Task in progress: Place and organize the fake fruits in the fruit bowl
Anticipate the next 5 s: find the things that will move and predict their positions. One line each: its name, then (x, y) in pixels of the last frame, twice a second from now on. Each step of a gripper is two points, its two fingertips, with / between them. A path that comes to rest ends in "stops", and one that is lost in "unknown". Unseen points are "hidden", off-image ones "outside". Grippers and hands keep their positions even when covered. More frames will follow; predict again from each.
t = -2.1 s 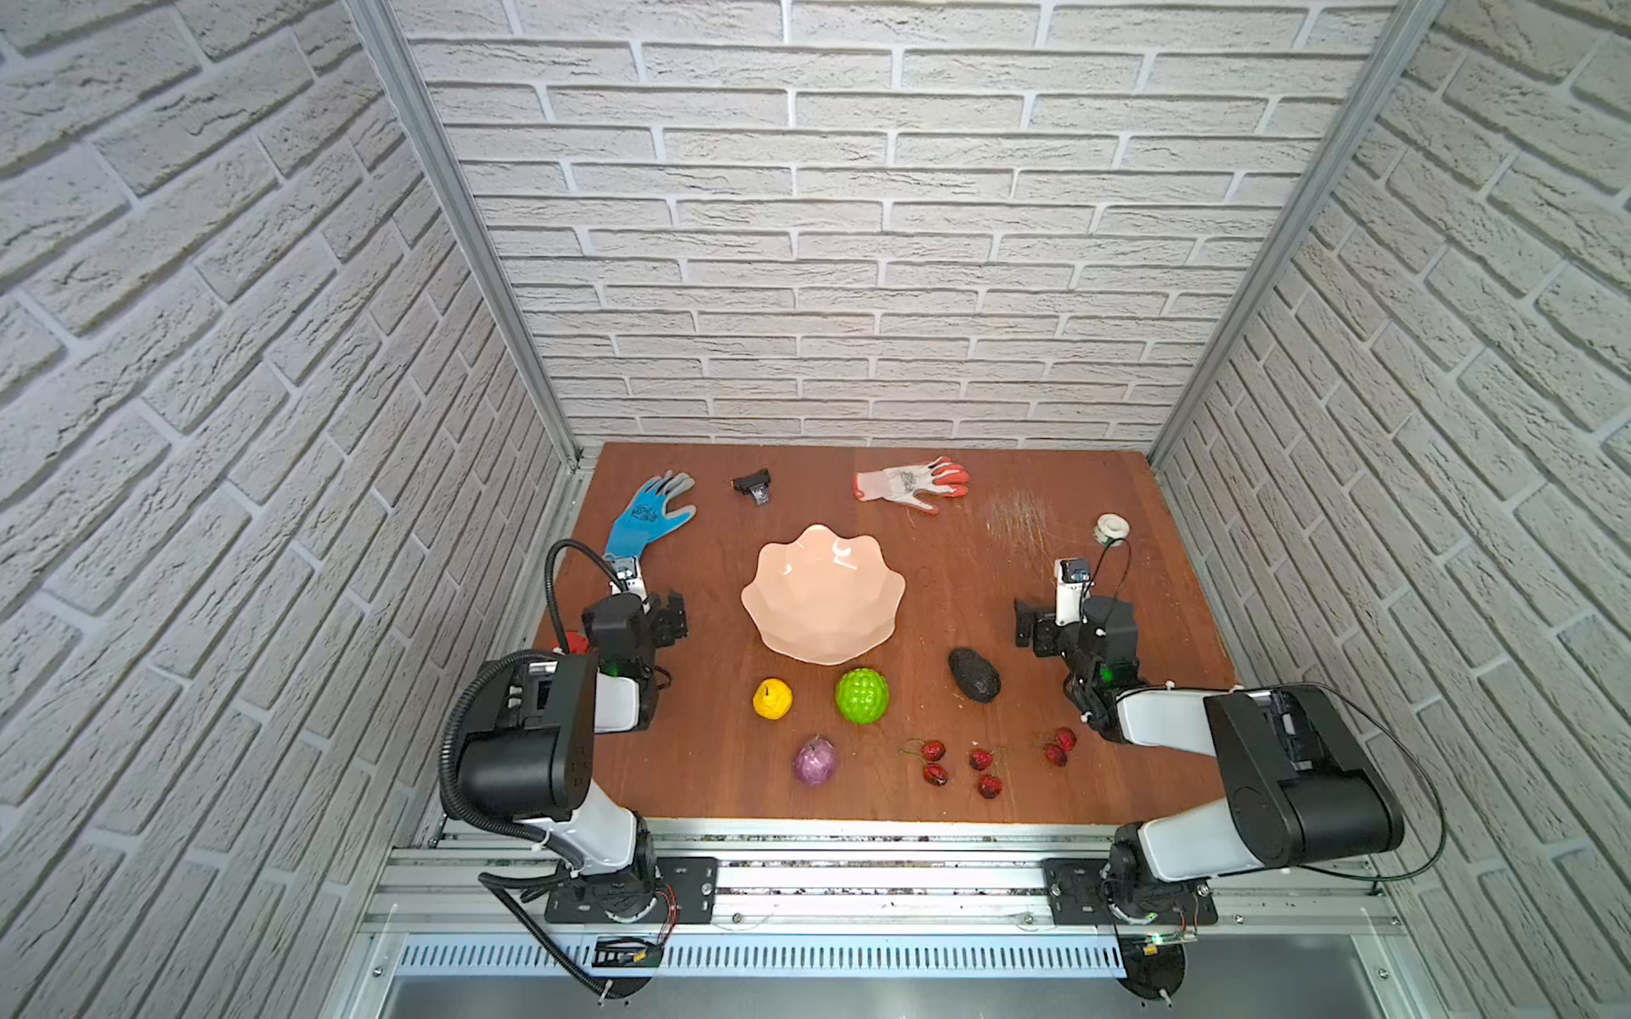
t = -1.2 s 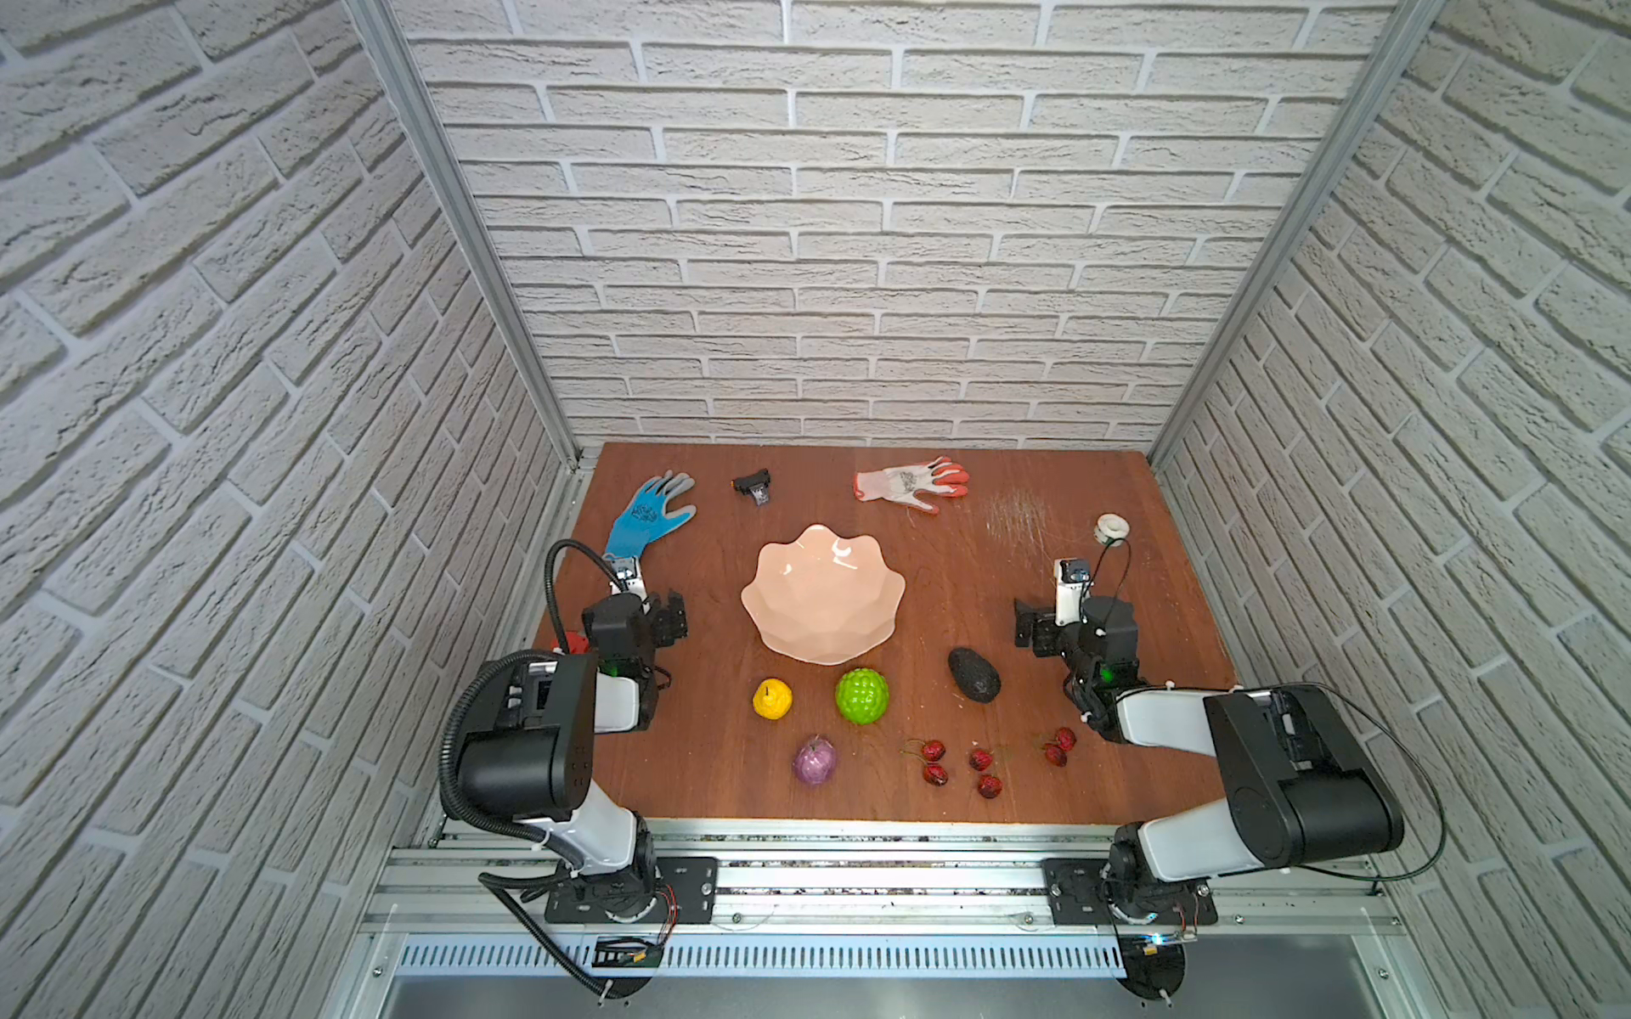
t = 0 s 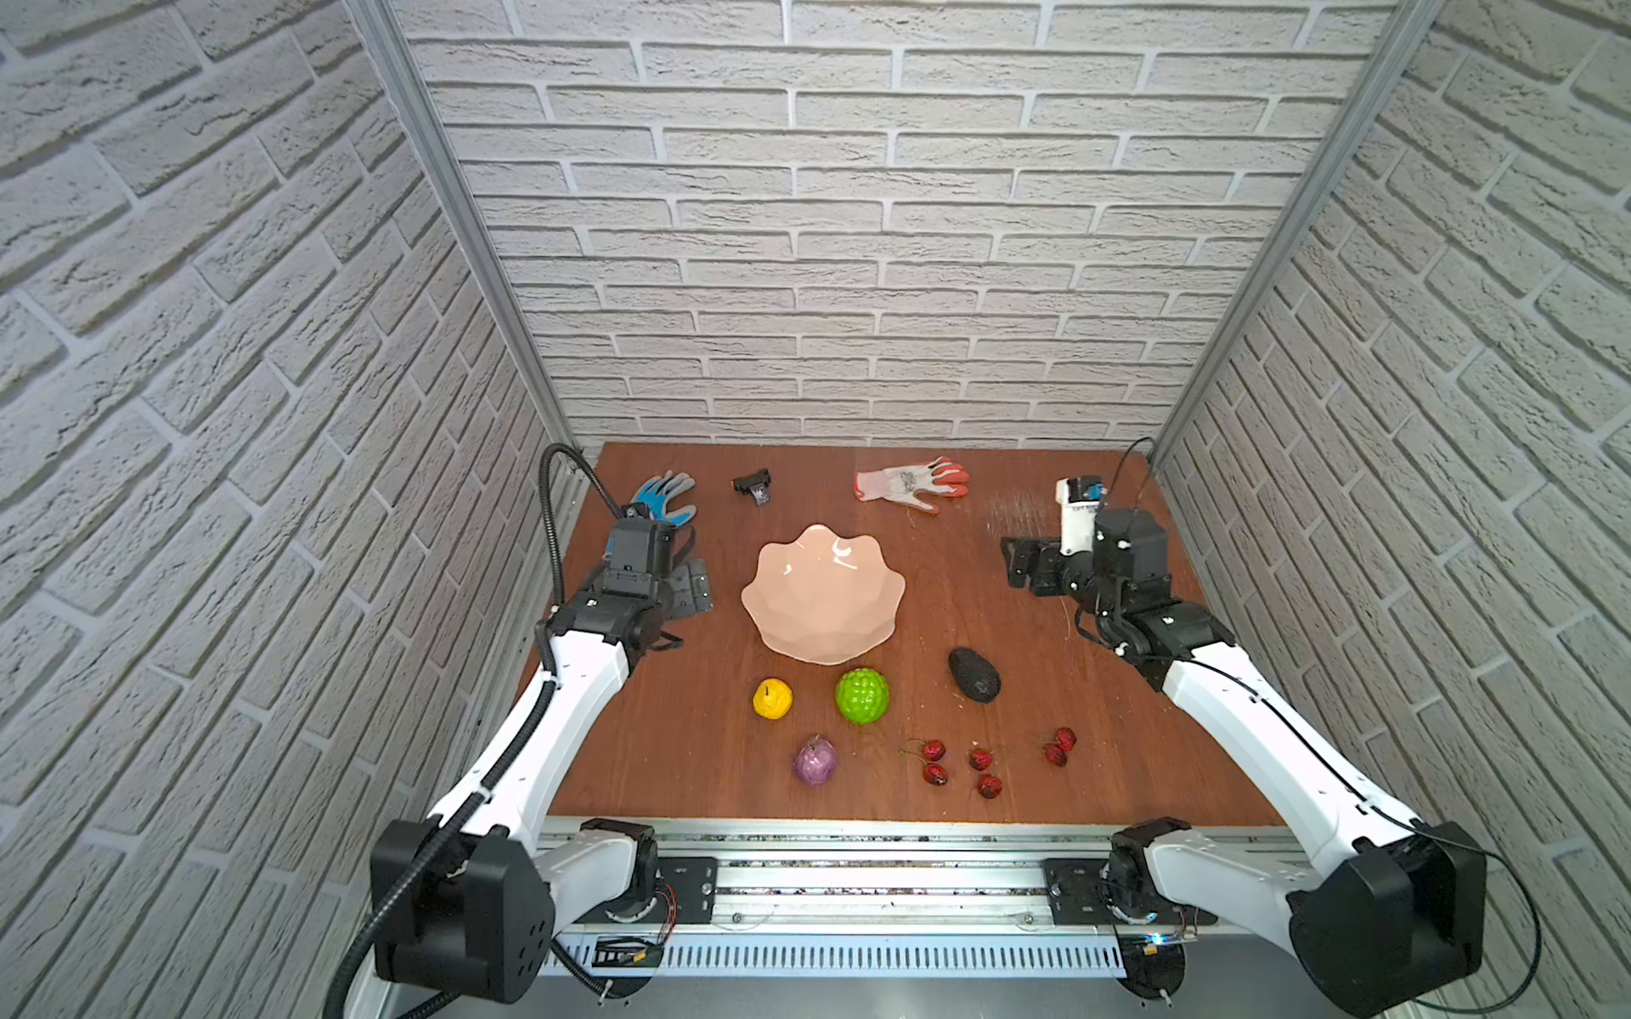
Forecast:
yellow lemon: (772, 698) hidden hidden hidden hidden hidden hidden hidden hidden hidden (804, 582)
left gripper: (711, 606)/(703, 563) (775, 690)/(777, 643) (800, 722)/(807, 680) (800, 720)/(807, 681) (800, 718)/(805, 680) (800, 718)/(805, 680) (790, 718)/(798, 685) (777, 716)/(785, 680) (777, 641)/(785, 604) (796, 605)/(804, 569) (818, 588)/(828, 554)
right gripper: (1009, 583)/(1004, 540) (953, 597)/(942, 556) (934, 591)/(921, 553) (929, 591)/(916, 553) (928, 592)/(915, 554) (928, 594)/(915, 555) (928, 594)/(915, 555) (928, 594)/(915, 555) (924, 581)/(909, 543) (929, 592)/(912, 553) (936, 606)/(918, 568)

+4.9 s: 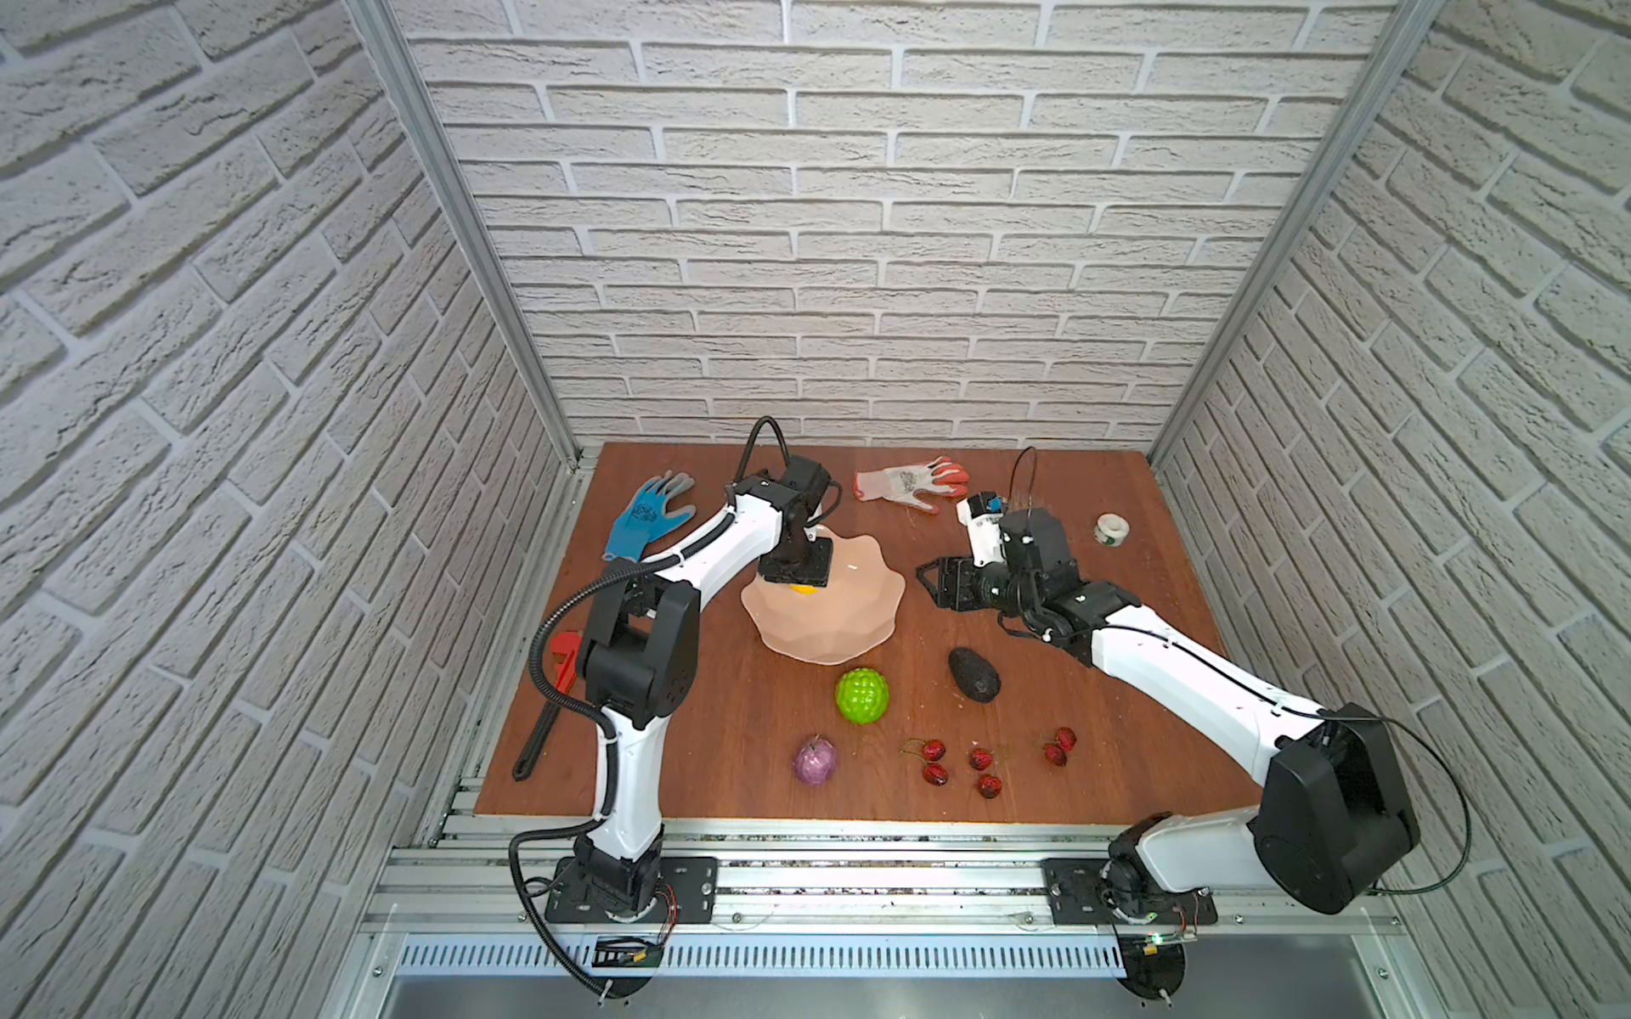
left gripper: (815, 586)/(826, 553) (826, 596)/(836, 560) (828, 596)/(838, 560) (838, 596)/(848, 563) (841, 596)/(851, 558) (832, 598)/(841, 557) (818, 604)/(825, 560) (802, 604)/(807, 556) (797, 607)/(802, 559) (793, 610)/(797, 561) (777, 608)/(777, 561)
right gripper: (935, 606)/(917, 568) (938, 606)/(922, 568) (943, 611)/(928, 573) (945, 614)/(928, 576) (945, 614)/(928, 576) (955, 634)/(937, 599) (966, 660)/(949, 624) (973, 696)/(947, 656) (968, 701)/(943, 662) (966, 702)/(941, 666) (962, 681)/(940, 648)

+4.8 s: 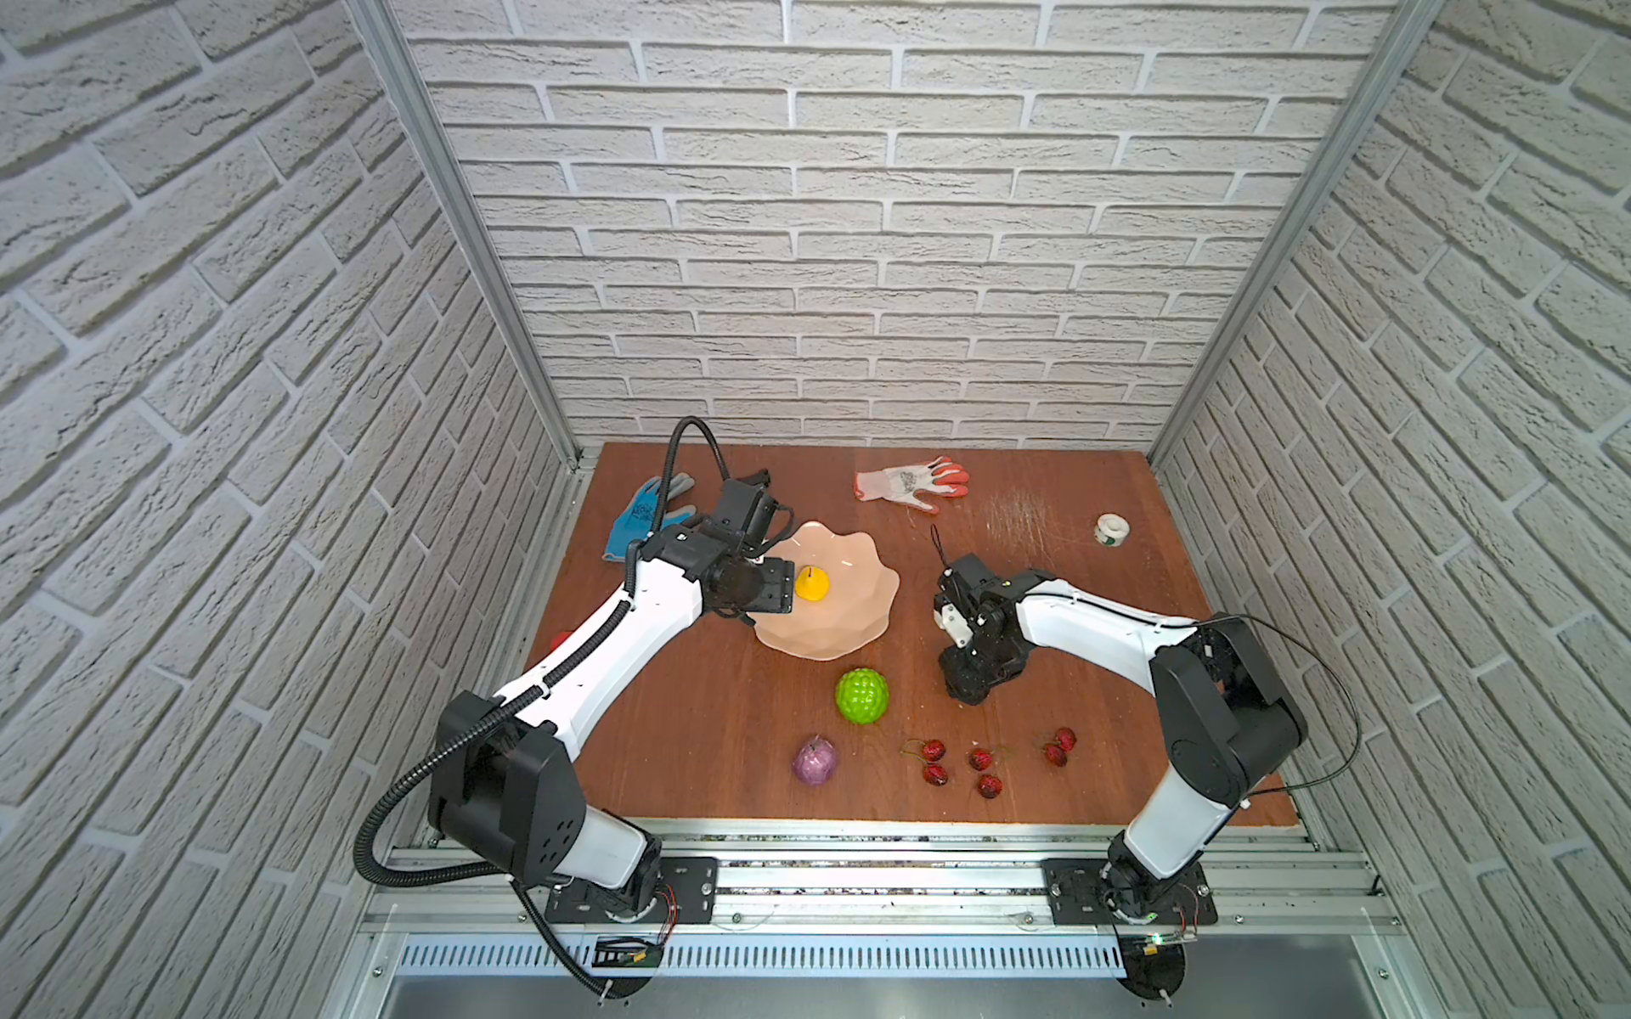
dark avocado: (966, 675) (955, 617) (887, 571) (859, 574) (853, 583) stops
left gripper: (790, 611)/(793, 563) (752, 602)/(745, 558) (740, 608)/(732, 565) (737, 618)/(729, 574) (734, 624)/(729, 581) (734, 628)/(727, 585) (734, 631)/(726, 588) (734, 634)/(726, 591) (751, 644)/(745, 600) (785, 672)/(784, 627) (814, 734)/(822, 688)
right gripper: (966, 701)/(943, 667) (955, 642)/(934, 609) (887, 597)/(869, 564) (857, 600)/(839, 567) (853, 609)/(836, 576) (849, 607)/(832, 574) (847, 606)/(829, 573) (846, 608)/(822, 573) (848, 589)/(824, 555) (868, 596)/(848, 559) (879, 611)/(860, 572)

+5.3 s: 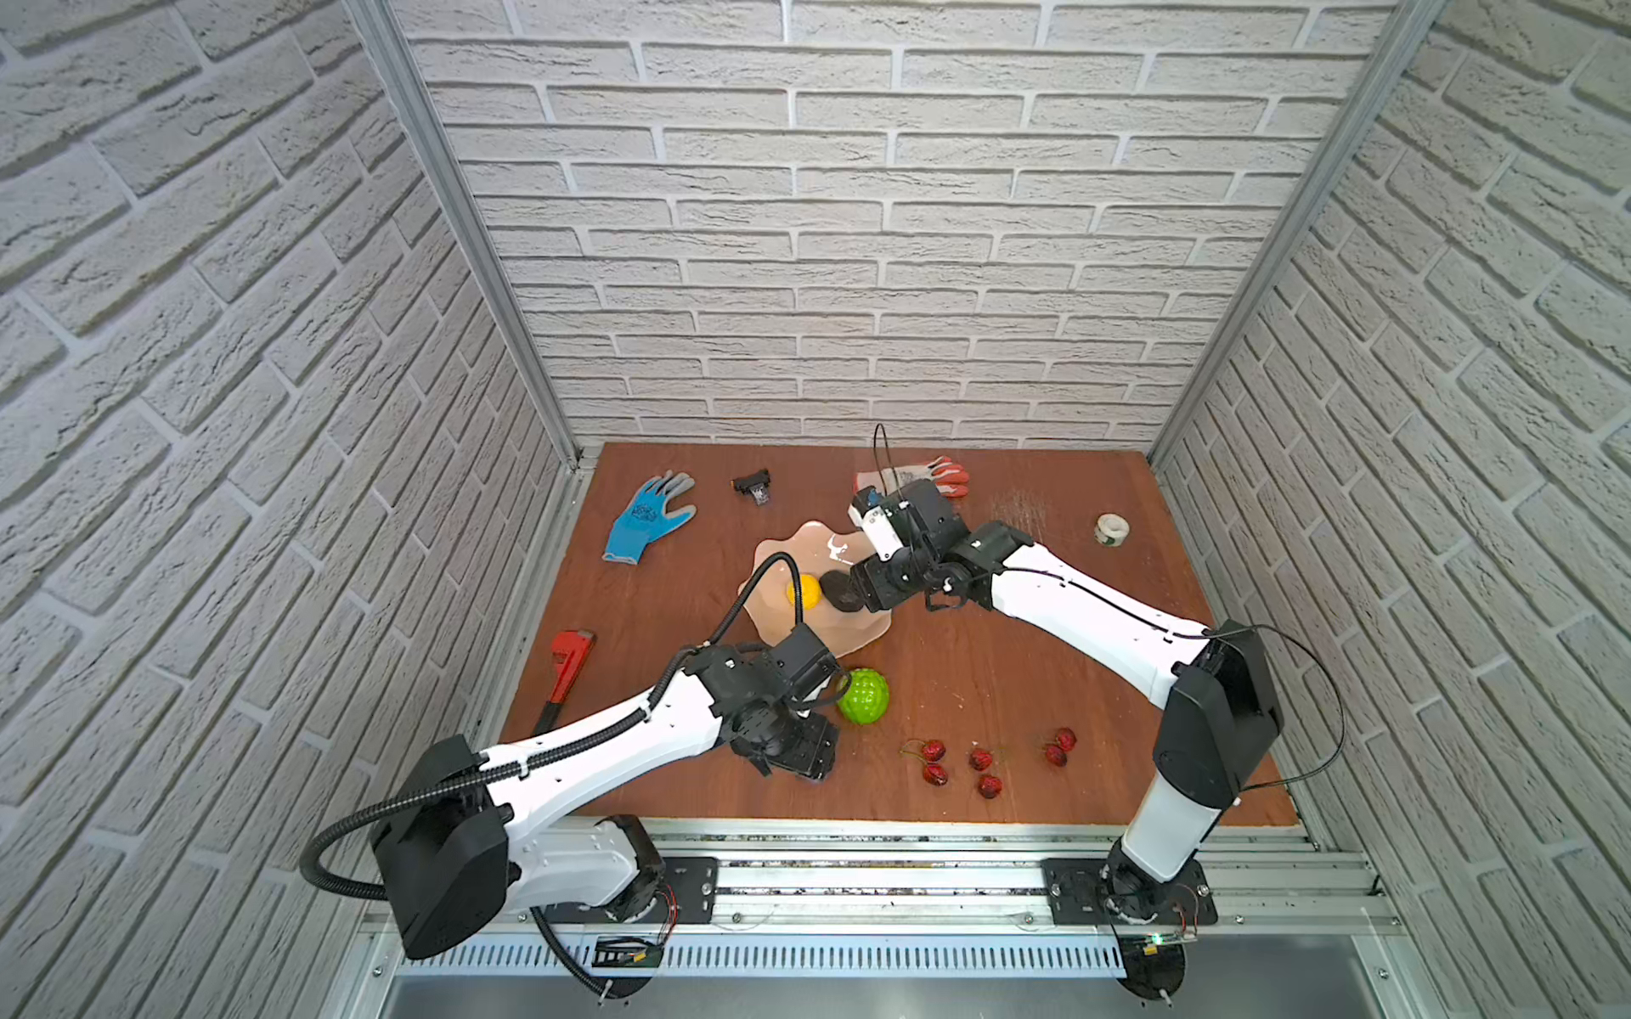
left gripper: (823, 777)/(836, 731) (832, 779)/(845, 736) (836, 782)/(851, 739) (834, 779)/(848, 740) (829, 771)/(841, 735) (812, 722)/(822, 684) (805, 634)/(813, 597) (814, 629)/(822, 597) (815, 624)/(823, 594) (817, 623)/(827, 590) (821, 621)/(833, 583)

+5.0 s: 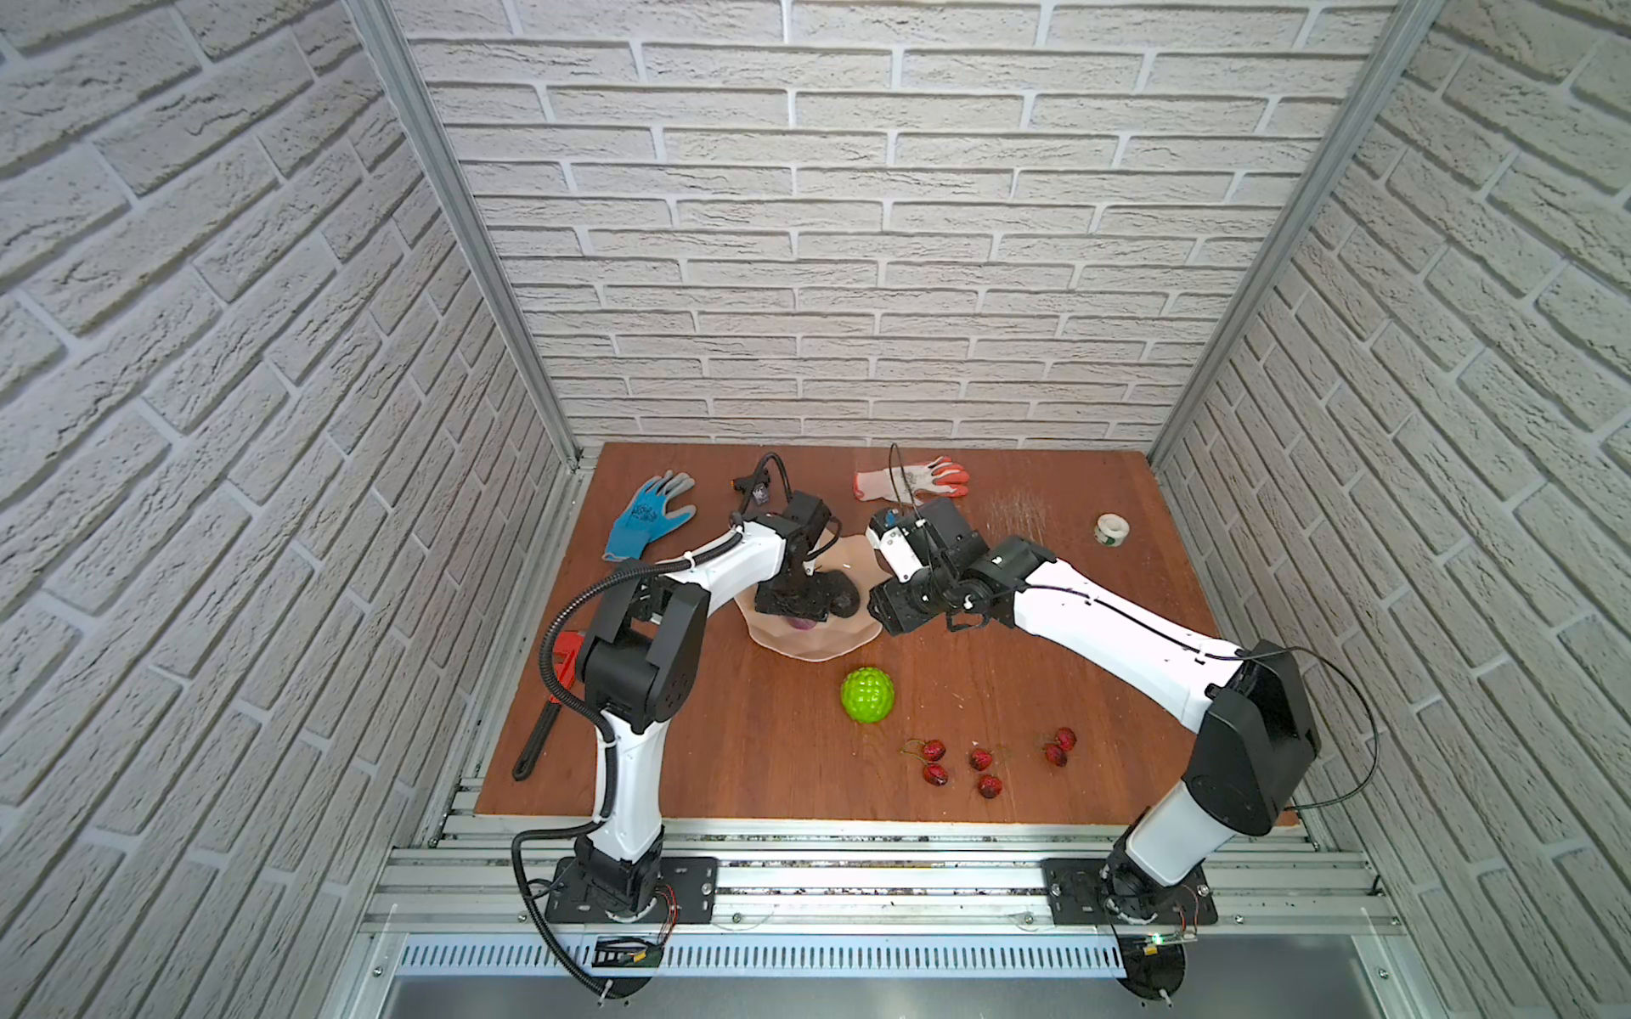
bumpy green fruit: (866, 693) (866, 693) (866, 693) (866, 693) hidden hidden hidden (848, 692) (858, 698) (851, 687) (821, 647)
left gripper: (821, 622)/(833, 583) (823, 611)/(831, 571) (803, 622)/(808, 578) (780, 645)/(782, 599) (776, 642)/(778, 594) (772, 643)/(774, 594) (768, 644)/(769, 596) (765, 647)/(766, 599) (763, 648)/(765, 600) (760, 651)/(762, 602) (752, 654)/(750, 606)
right gripper: (889, 632)/(869, 591) (892, 634)/(872, 594) (900, 680)/(879, 642) (877, 723)/(854, 683) (860, 728)/(835, 689) (849, 724)/(825, 687) (839, 718)/(816, 682) (846, 721)/(823, 686) (856, 729)/(833, 690) (853, 718)/(830, 680) (826, 680)/(803, 642)

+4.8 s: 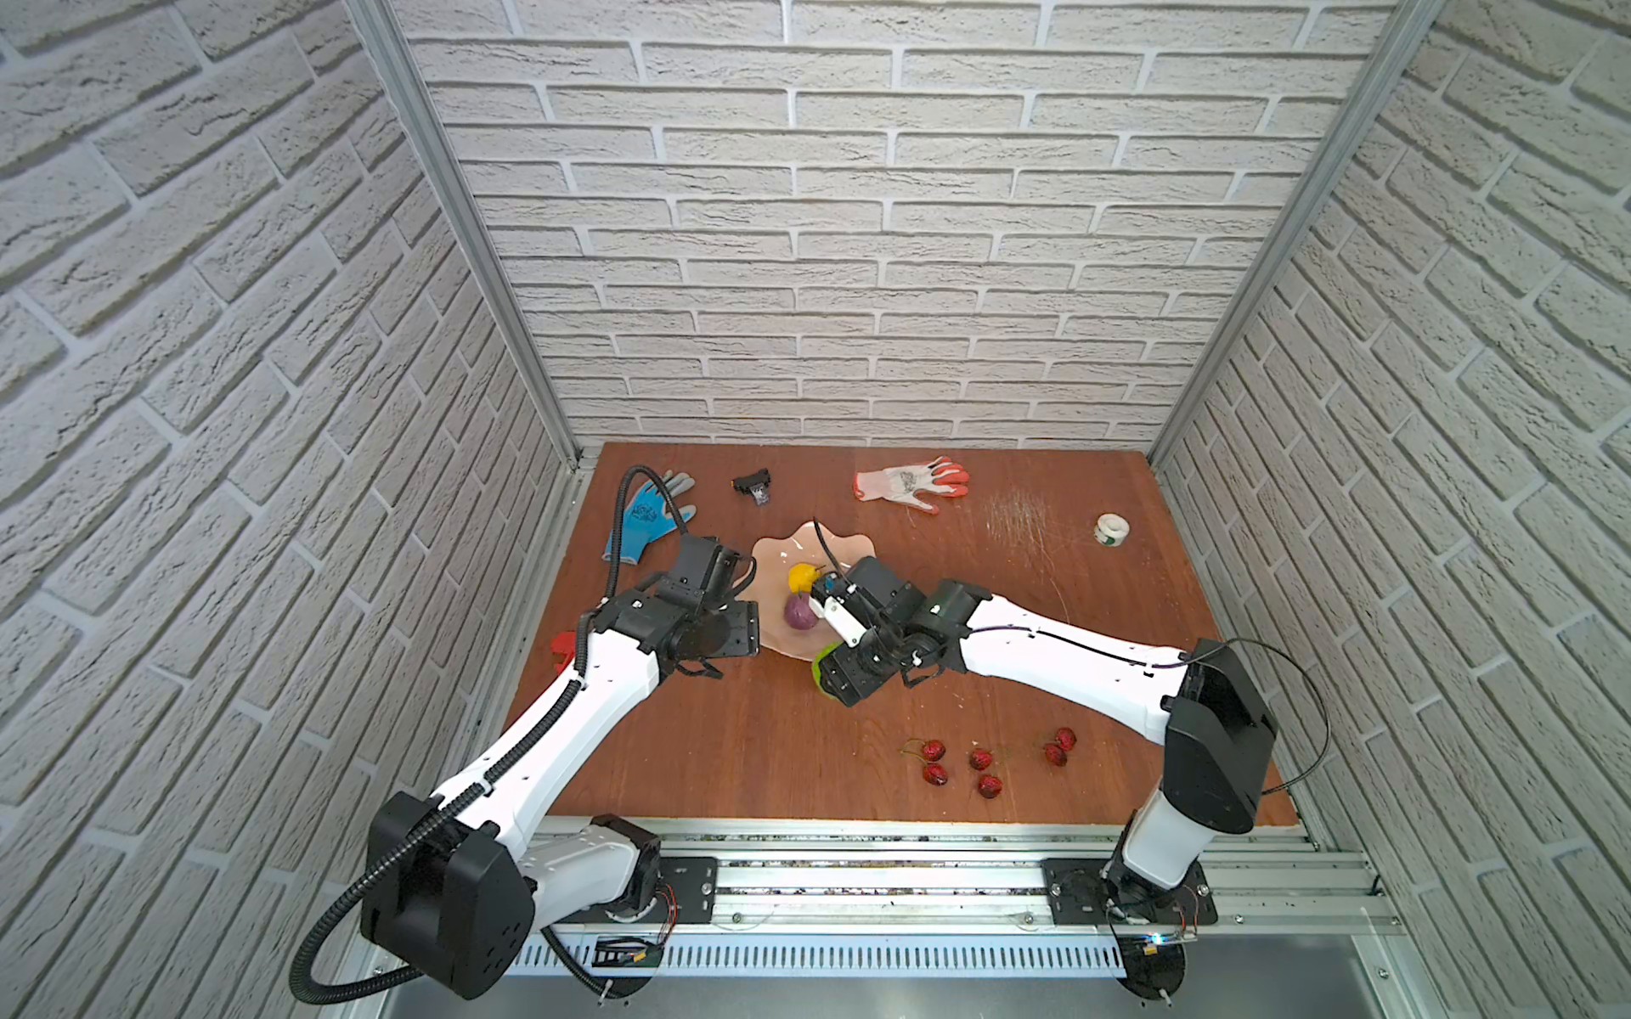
bumpy green fruit: (838, 670) (794, 613) (777, 587) stops
left gripper: (757, 652)/(757, 604) (743, 658)/(740, 609) (736, 666)/(728, 618) (734, 670)/(726, 622) (732, 672)/(726, 624) (734, 673)/(726, 624) (739, 667)/(731, 619) (757, 635)/(753, 588) (771, 620)/(768, 576) (776, 631)/(773, 588) (771, 647)/(768, 604)
right gripper: (844, 703)/(821, 665) (800, 646)/(777, 608) (781, 615)/(761, 577) (777, 609)/(757, 573) (777, 609)/(757, 573) (777, 609)/(757, 573) (780, 611)/(757, 571) (813, 602)/(790, 563) (891, 652)/(869, 610) (963, 748)/(944, 701) (944, 779)/(931, 731)

